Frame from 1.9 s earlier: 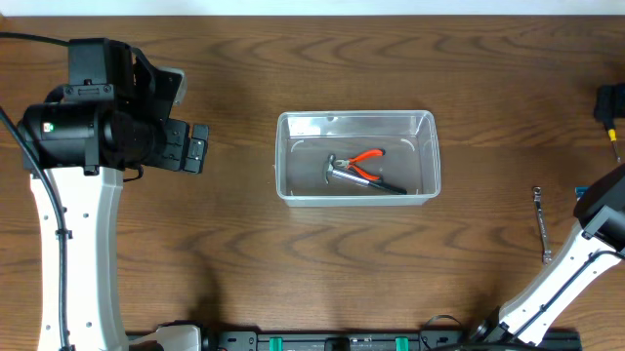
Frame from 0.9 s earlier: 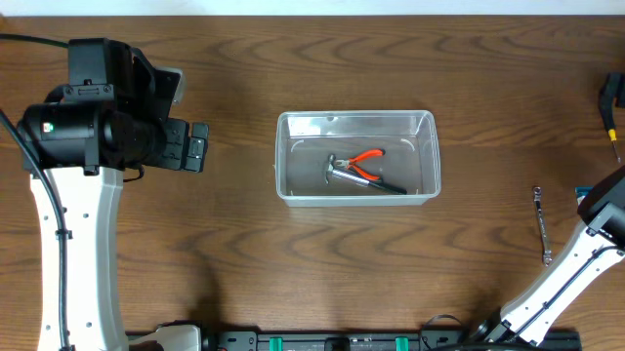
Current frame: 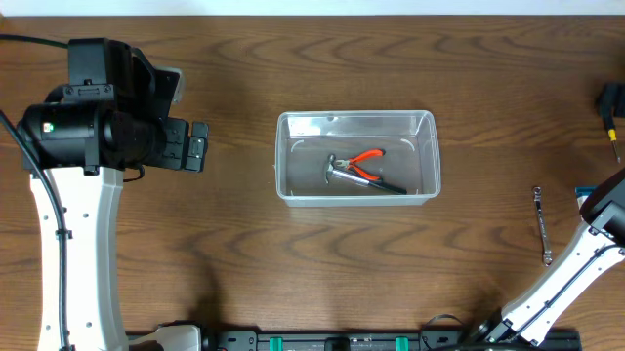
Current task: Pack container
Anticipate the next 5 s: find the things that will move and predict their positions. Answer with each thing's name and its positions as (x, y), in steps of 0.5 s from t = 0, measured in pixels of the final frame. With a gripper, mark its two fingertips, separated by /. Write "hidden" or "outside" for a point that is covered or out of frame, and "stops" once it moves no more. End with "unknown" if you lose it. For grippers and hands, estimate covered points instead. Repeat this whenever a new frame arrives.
black and yellow screwdriver: (609, 128) (609, 128) (609, 128) (609, 128) (609, 128) (609, 128) (609, 128) (609, 128) (609, 128) (609, 128) (598, 120)
robot's right gripper: (598, 103)/outside (593, 110)/outside (587, 119)/outside (583, 121)/(623, 121) (585, 120)/(621, 119) (588, 120)/(622, 121) (591, 121)/(623, 123) (595, 121)/(621, 122) (599, 120)/(618, 121) (606, 119)/(612, 119) (613, 111)/(619, 112)

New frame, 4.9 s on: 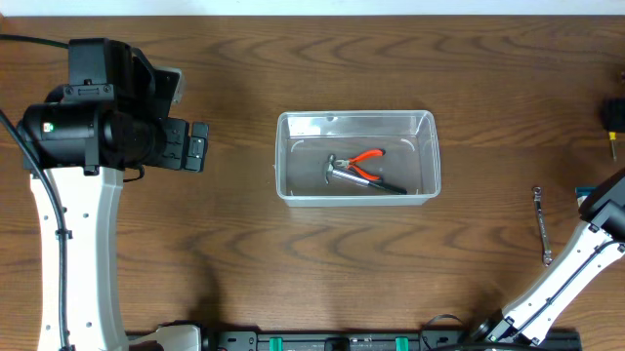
black and yellow screwdriver: (610, 127) (547, 94) (484, 62) (404, 80) (360, 129) (354, 144) (351, 149) (349, 152) (348, 150) (347, 144) (347, 142)
robot's right gripper: (608, 118)/(614, 119) (586, 53)/(592, 52) (474, 34)/(479, 29) (374, 76)/(378, 70) (355, 139)/(356, 133) (342, 149)/(343, 144) (338, 152)/(338, 147) (336, 156)/(337, 151) (334, 161)/(338, 143) (327, 123)/(344, 73) (389, 131)/(430, 71)

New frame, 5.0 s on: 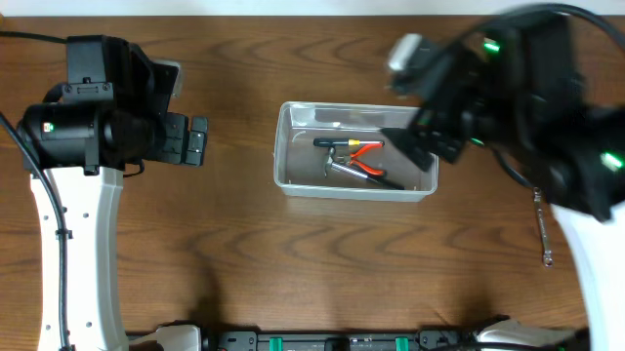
robot's left gripper: (153, 117)/(211, 131) (153, 113)/(210, 127) (153, 113)/(210, 127) (153, 113)/(210, 127) (153, 113)/(210, 126) (152, 104)/(210, 118) stops
robot's right gripper: (389, 131)/(430, 71) (505, 168)/(578, 156) (502, 171)/(561, 171) (496, 162)/(549, 152) (521, 179)/(571, 176) (514, 213)/(563, 215) (544, 207)/(597, 210) (545, 220)/(595, 209) (536, 224)/(584, 218) (526, 225)/(571, 222) (526, 222)/(571, 218)

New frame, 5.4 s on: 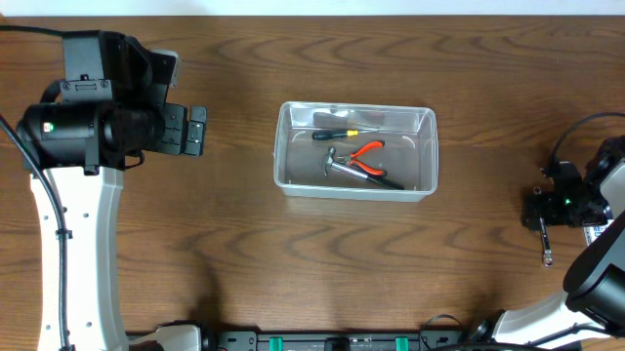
silver wrench: (542, 226) (542, 226) (542, 226) (544, 226) (542, 214) (518, 157) (448, 102) (399, 111) (379, 125) (370, 144) (365, 162)
robot's right gripper: (525, 222)/(569, 220) (521, 228)/(565, 226) (527, 226)/(560, 225) (538, 226)/(551, 226) (545, 225)/(547, 225) (524, 156)/(525, 156) (439, 96)/(440, 95) (380, 111)/(381, 109) (369, 136)/(369, 134) (363, 150)/(363, 149) (364, 169)/(365, 157)

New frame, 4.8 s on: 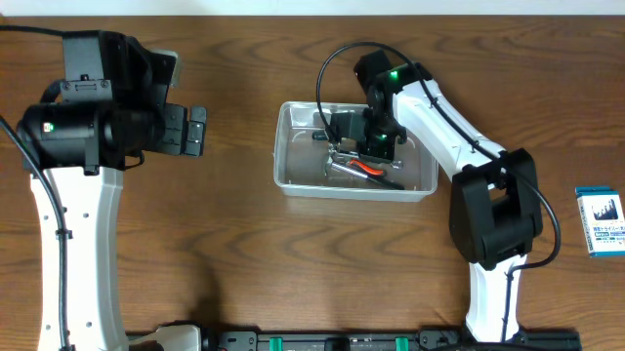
robot's right gripper: (364, 161)/(364, 158) (359, 178)/(365, 139) (350, 123)/(368, 77) (443, 101)/(491, 59) (513, 158)/(576, 140) (539, 228)/(611, 216) (555, 207)/outside (553, 190)/(613, 191) (567, 193)/outside (596, 185)/outside (603, 176)/outside

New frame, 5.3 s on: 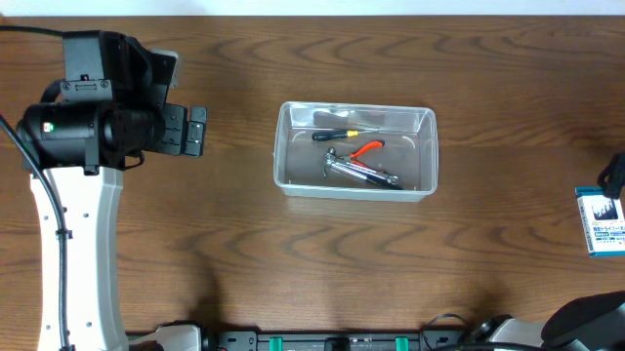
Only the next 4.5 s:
robot's right gripper: (602, 178)/outside (597, 202)/outside (586, 228)/outside (598, 227)/outside (585, 234)/outside (585, 236)/outside (579, 234)/(623, 231) (582, 233)/outside (589, 231)/(622, 230) (592, 226)/(623, 225)

